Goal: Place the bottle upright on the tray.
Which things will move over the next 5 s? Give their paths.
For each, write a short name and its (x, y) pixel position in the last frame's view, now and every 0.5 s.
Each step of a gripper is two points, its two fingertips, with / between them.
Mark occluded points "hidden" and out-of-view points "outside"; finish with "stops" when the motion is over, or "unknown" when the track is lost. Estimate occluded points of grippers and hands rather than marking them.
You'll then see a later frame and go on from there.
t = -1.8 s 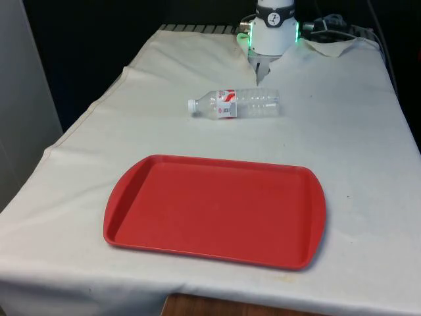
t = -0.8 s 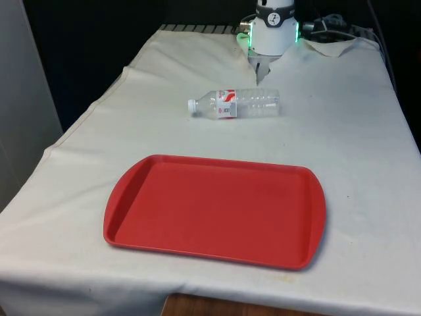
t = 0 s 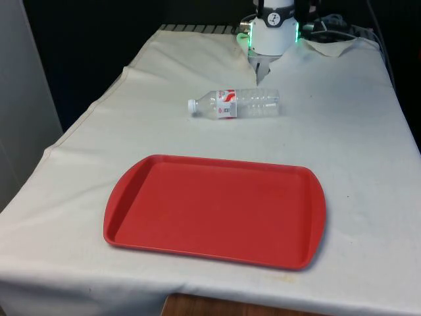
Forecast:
black two-finger gripper: (259, 17)/(303, 20) (252, 22)/(295, 30) (248, 26)/(289, 37) (245, 29)/(285, 41) (243, 32)/(281, 44) (235, 36)/(272, 48) (228, 39)/(263, 51) (221, 42)/(255, 55) (220, 45)/(252, 57) (221, 49)/(251, 61) (223, 53)/(251, 65)

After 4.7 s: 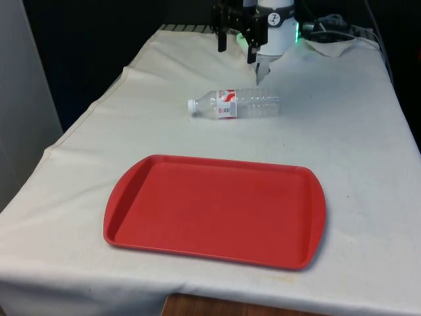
black two-finger gripper: (222, 51)/(251, 63) (224, 54)/(251, 66) (217, 54)/(243, 67) (211, 55)/(234, 68) (208, 59)/(230, 71) (209, 65)/(229, 77) (208, 69)/(226, 81) (205, 73)/(222, 84) (208, 76)/(221, 88) (213, 78)/(224, 91) (218, 81)/(226, 94)

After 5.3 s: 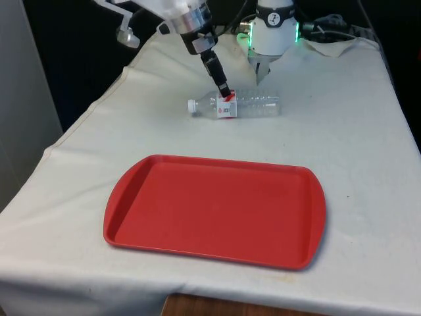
clear plastic bottle: (236, 104) (236, 104) (236, 104) (236, 104) (236, 104) (236, 104) (236, 104) (236, 102) (235, 99) (232, 98) (228, 96)
black two-finger gripper: (221, 83)/(227, 95) (219, 86)/(224, 99) (219, 90)/(222, 103) (221, 93)/(222, 107) (224, 96)/(226, 111) (226, 98)/(228, 113) (228, 99)/(230, 113) (229, 99)/(232, 111) (229, 99)/(232, 107) (225, 99)/(228, 106) (221, 97)/(223, 105)

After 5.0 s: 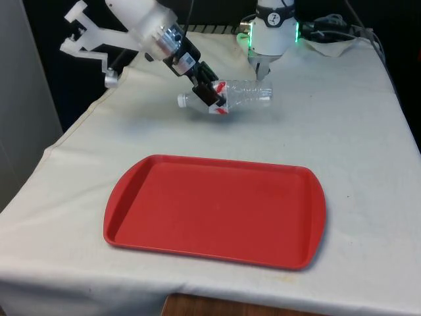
clear plastic bottle: (228, 96) (222, 93) (216, 92) (211, 91) (210, 91) (210, 92) (209, 94) (210, 102) (205, 106) (200, 109) (196, 115)
black two-finger gripper: (221, 97)/(223, 105) (215, 95)/(216, 102) (209, 93)/(210, 100) (204, 91)/(204, 98) (203, 90)/(202, 97) (202, 90)/(201, 97) (201, 92)/(200, 99) (202, 98)/(201, 106) (197, 102)/(196, 109) (192, 105)/(190, 113) (188, 110)/(186, 118)

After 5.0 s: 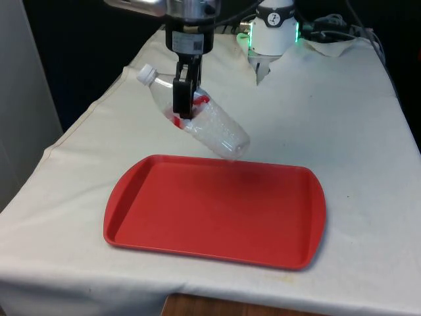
clear plastic bottle: (196, 115) (192, 121) (186, 127) (182, 131) (180, 135) (179, 138) (184, 141) (191, 145) (197, 149) (200, 149) (201, 151)
black two-finger gripper: (188, 110)/(186, 118) (183, 116)/(181, 125) (177, 122)/(174, 130) (174, 125)/(171, 134) (173, 128)/(169, 136) (171, 130)/(167, 138) (177, 132)/(173, 140) (184, 136)/(182, 144) (191, 138)/(188, 146) (194, 137)/(192, 145) (195, 139)/(192, 148)

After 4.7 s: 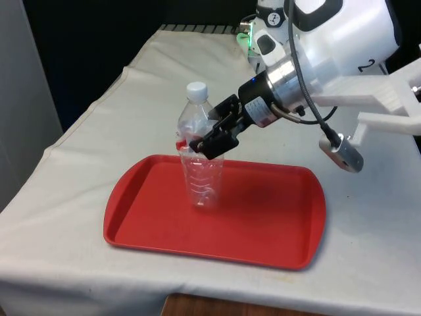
black two-finger gripper: (195, 137)/(192, 145) (195, 141)/(193, 149) (195, 143)/(192, 152) (195, 141)/(191, 154) (196, 135)/(189, 156) (198, 129)/(188, 156) (198, 122)/(185, 150) (196, 110)/(184, 134) (194, 96)/(182, 117) (189, 86)/(175, 106) (183, 77)/(168, 94)

